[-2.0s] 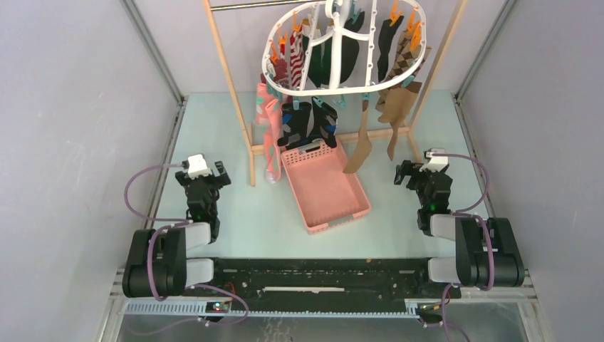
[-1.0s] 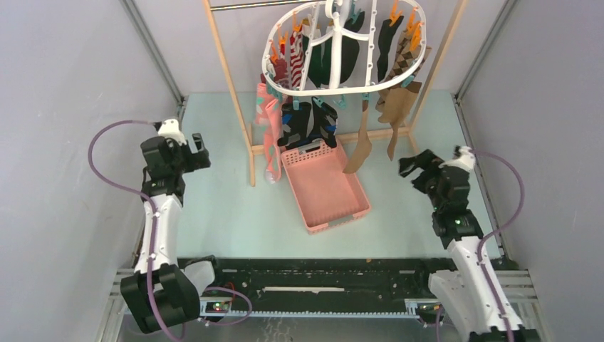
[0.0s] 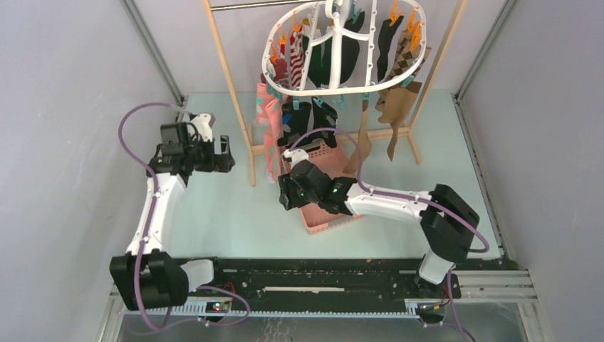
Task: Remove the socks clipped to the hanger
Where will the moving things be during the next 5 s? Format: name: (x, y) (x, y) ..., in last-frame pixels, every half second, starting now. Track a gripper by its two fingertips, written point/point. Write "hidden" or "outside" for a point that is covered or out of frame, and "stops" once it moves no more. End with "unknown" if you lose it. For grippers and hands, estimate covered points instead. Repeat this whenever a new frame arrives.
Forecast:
pink plastic basket: (325, 186) (326, 186) (327, 186) (321, 191) (308, 204) (309, 212) stops
black and blue sock: (323, 123) (323, 123) (322, 122) (319, 123) (314, 128) (311, 130) (311, 131) (311, 131) (302, 143) (292, 167) (284, 166)
black and blue sock: (294, 124) (294, 124) (294, 122) (293, 121) (292, 122) (292, 123) (292, 123) (292, 123) (288, 129) (286, 132) (280, 133)
pink patterned sock: (273, 140) (273, 140) (273, 139) (272, 138) (270, 137) (270, 137) (270, 137) (270, 137) (268, 136) (268, 138) (261, 136)
robot's left gripper: (208, 159)/(233, 162) (215, 126)/(240, 128) (213, 107)/(238, 106) (207, 105)/(233, 103) (199, 112)/(226, 111) (201, 143)/(228, 147) (215, 155)/(239, 163) (226, 159)/(248, 170) (231, 161)/(252, 173) (250, 165)/(264, 179) (263, 170)/(271, 186)
robot's right gripper: (282, 200)/(295, 194) (293, 207)/(293, 207) (292, 193)/(305, 187) (287, 191)/(290, 189) (286, 228)/(286, 228) (288, 240)/(300, 217) (318, 148)/(342, 138) (313, 139)/(326, 136) (290, 153)/(290, 153) (277, 173)/(277, 173) (267, 177)/(267, 177)

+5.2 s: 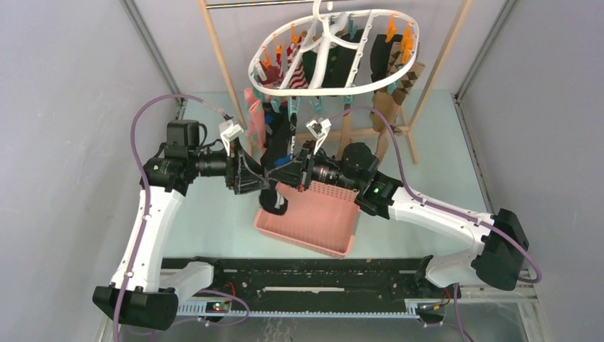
black and blue sock: (281, 166) (278, 166) (276, 161) (276, 161) (274, 163) (273, 164) (265, 184) (282, 195) (300, 205) (305, 208) (305, 208)
black and blue sock: (277, 133) (281, 132) (289, 140) (288, 140) (286, 142) (284, 142) (284, 138) stops
robot's left gripper: (266, 172)/(271, 184) (269, 167)/(269, 167) (267, 163)/(267, 163) (267, 164)/(267, 164) (265, 167)/(265, 167) (266, 173)/(266, 173) (267, 181)/(267, 181) (280, 183)/(280, 183) (272, 194)/(286, 209) (246, 183)/(262, 189) (241, 181)/(257, 186)
robot's right gripper: (267, 175)/(267, 175) (273, 169)/(286, 162) (291, 116)/(312, 112) (279, 104)/(297, 101) (284, 100)/(290, 99) (282, 98)/(295, 97) (290, 97)/(295, 97) (290, 129)/(310, 125) (299, 166)/(318, 162) (291, 183)/(312, 177) (278, 130)/(296, 127)

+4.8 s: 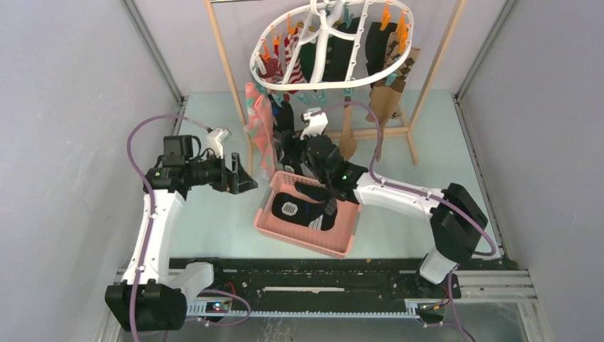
black and blue sock: (286, 136) (280, 139) (270, 149) (267, 161) (269, 160) (269, 159) (269, 159) (271, 162) (273, 164) (280, 173) (286, 195)
pink patterned sock: (265, 135) (264, 134) (265, 130) (263, 135) (260, 133) (254, 129) (252, 128) (253, 131) (255, 133) (264, 138) (276, 146)
white round clip hanger: (331, 43) (331, 44) (331, 47) (328, 48) (323, 46) (321, 46) (322, 46) (322, 46) (323, 45) (322, 46) (321, 53)
robot's left gripper: (240, 179)/(257, 184) (241, 178)/(256, 183) (244, 169)/(258, 177) (252, 167)/(258, 173) (255, 164)/(255, 164) (261, 167)/(261, 167) (260, 171)/(260, 171) (261, 177)/(261, 177) (262, 177)/(262, 177) (272, 191)/(272, 191) (274, 184)/(276, 186)
robot's right gripper: (277, 142)/(299, 137) (272, 139)/(272, 139) (262, 152)/(262, 152) (258, 164)/(258, 164) (265, 149)/(279, 143) (261, 109)/(279, 105) (262, 114)/(282, 111) (261, 98)/(279, 97) (271, 94)/(273, 94) (274, 95)/(276, 95) (280, 113)/(296, 111)

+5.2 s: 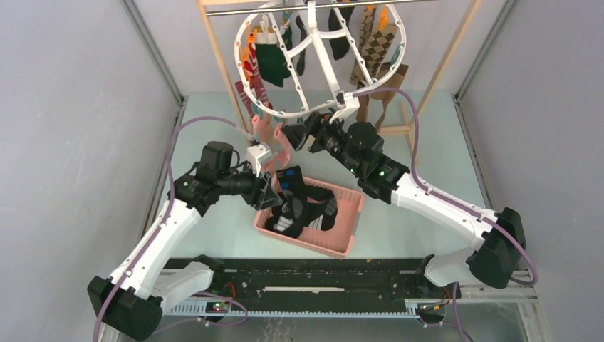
pink patterned sock: (280, 149) (282, 153) (288, 149) (298, 140) (284, 136) (285, 135) (282, 135) stops
white round clip hanger: (320, 56) (317, 61) (320, 58) (332, 49) (327, 46) (330, 47) (328, 46) (329, 46) (329, 46) (328, 43) (321, 39)
wooden rack: (336, 83) (337, 84) (336, 83) (333, 79) (333, 79) (333, 79) (333, 79) (333, 79) (333, 79) (331, 77) (325, 73)
robot's left gripper: (273, 190)/(282, 201) (257, 183)/(270, 195) (253, 162)/(268, 175) (248, 157)/(264, 170) (236, 149)/(253, 160) (208, 126)/(226, 130) (217, 113)/(235, 113) (213, 87)/(231, 86) (203, 117)/(222, 118) (221, 102)/(238, 101) (208, 78)/(226, 76)
robot's right gripper: (281, 129)/(301, 126) (287, 153)/(306, 148) (291, 125)/(311, 121) (287, 104)/(311, 100) (286, 126)/(312, 119) (349, 130)/(375, 131) (405, 121)/(426, 135) (407, 102)/(426, 116) (410, 106)/(429, 118) (402, 103)/(419, 113) (390, 99)/(406, 106)

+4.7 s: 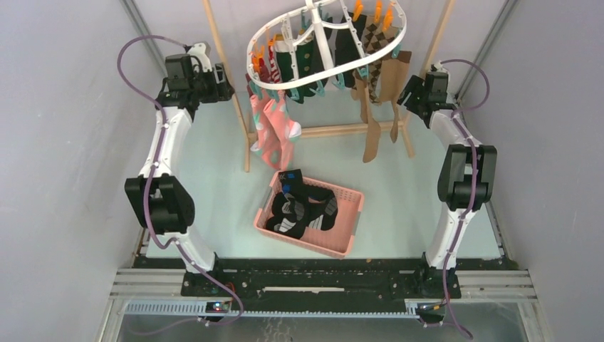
pink patterned sock: (282, 132) (277, 133) (278, 134) (279, 134) (273, 136) (259, 144) (249, 150) (248, 154) stops
white round clip hanger: (327, 42) (317, 38) (314, 36) (313, 36) stops
robot's left gripper: (214, 91)/(232, 89) (205, 79)/(226, 77) (186, 120)/(211, 117) (204, 154)/(227, 156) (213, 160)/(234, 164) (226, 158)/(245, 166) (237, 163)/(245, 168) (245, 166)/(245, 166) (246, 166)/(247, 166) (246, 166)/(246, 166) (246, 172)/(246, 172)
robot's right gripper: (397, 99)/(413, 107) (388, 111)/(405, 120) (346, 120)/(370, 125) (279, 152)/(301, 146) (274, 138)/(274, 138) (249, 155)/(249, 155) (240, 161)/(240, 161) (254, 138)/(272, 135) (251, 98)/(271, 98) (256, 94)/(264, 94) (257, 93)/(260, 93)

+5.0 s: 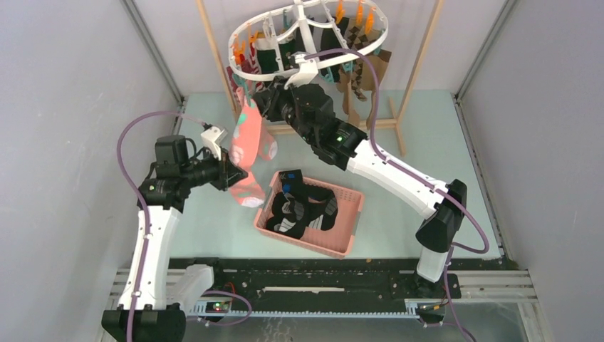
pink patterned sock: (247, 158) (249, 162) (249, 162) (249, 162) (249, 162) (249, 164) (250, 166) (249, 167) (250, 166) (251, 165) (253, 170)
robot's left gripper: (247, 173)/(247, 173) (249, 175)/(249, 175) (249, 175)/(249, 175) (249, 174)/(249, 175) (247, 178)/(247, 178) (248, 184)/(248, 185) stops
robot's right gripper: (256, 94)/(262, 94) (248, 98)/(267, 97) (247, 89)/(267, 90) (254, 85)/(259, 85) (251, 95)/(268, 95) (257, 108)/(282, 105) (244, 95)/(268, 93) (252, 93)/(266, 92) (245, 89)/(267, 88) (252, 88)/(258, 88) (247, 95)/(267, 93)

